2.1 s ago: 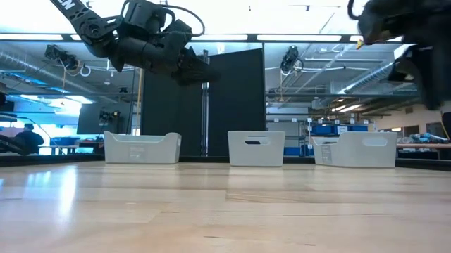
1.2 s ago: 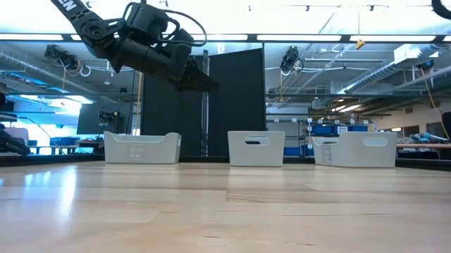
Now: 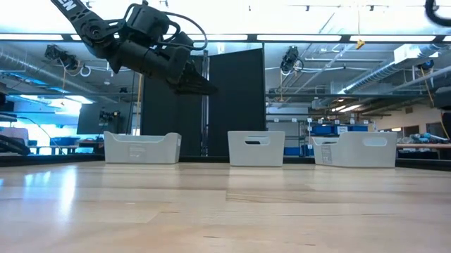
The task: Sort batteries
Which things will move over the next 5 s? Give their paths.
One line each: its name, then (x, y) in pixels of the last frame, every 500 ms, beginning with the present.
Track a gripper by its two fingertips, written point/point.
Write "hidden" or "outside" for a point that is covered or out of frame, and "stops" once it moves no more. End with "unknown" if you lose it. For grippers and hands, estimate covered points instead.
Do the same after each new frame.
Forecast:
silver battery: hidden (395, 145) (337, 112) hidden hidden hidden hidden hidden hidden hidden hidden
robot's left gripper: (215, 92)/(216, 90) (217, 88)/(218, 85) (217, 85)/(219, 83) (217, 86)/(219, 84) (217, 86)/(219, 83) (218, 82)/(219, 80) (192, 65)/(192, 64) (108, 86)/(108, 86) outside outside outside
robot's right gripper: outside (370, 133)/(367, 131) (343, 120)/(345, 119) (343, 152)/(346, 152) (343, 157)/(348, 155) (337, 134)/(338, 134) (296, 113)/(296, 113) (276, 101)/(276, 101) (271, 119)/(271, 119) (266, 128)/(266, 128) (259, 117)/(259, 117)

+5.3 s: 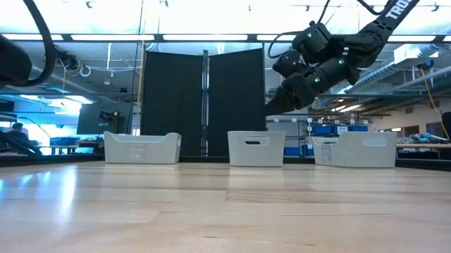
robot's left gripper: outside outside outside outside (121, 129)/(124, 129) (135, 136)/(137, 136) (142, 152)/(144, 152) (139, 156)/(142, 156) (140, 150)/(144, 151) (153, 127)/(158, 127) (184, 100)/(188, 98)

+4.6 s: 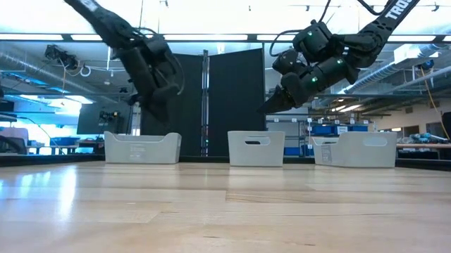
robot's left gripper: (161, 122)/(165, 122) (186, 94)/(189, 92) (181, 77)/(183, 74) (157, 65)/(157, 61) (148, 53)/(147, 49) (140, 57)/(139, 54) (126, 55)/(126, 51) (126, 59)/(125, 56) (126, 67)/(126, 64) (126, 84)/(126, 79) (127, 85)/(126, 81)
robot's right gripper: (256, 113)/(256, 113) (254, 110)/(254, 110) (257, 101)/(257, 101) (277, 95)/(277, 95) (303, 94)/(303, 94) (314, 96)/(314, 96) (318, 83)/(318, 83) (337, 92)/(337, 92) (344, 82)/(344, 82) (343, 86)/(343, 86) (342, 92)/(342, 93)

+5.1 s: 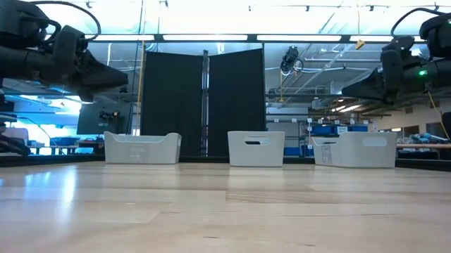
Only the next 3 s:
robot's left gripper: (127, 83)/(126, 78) (128, 74)/(127, 69) stops

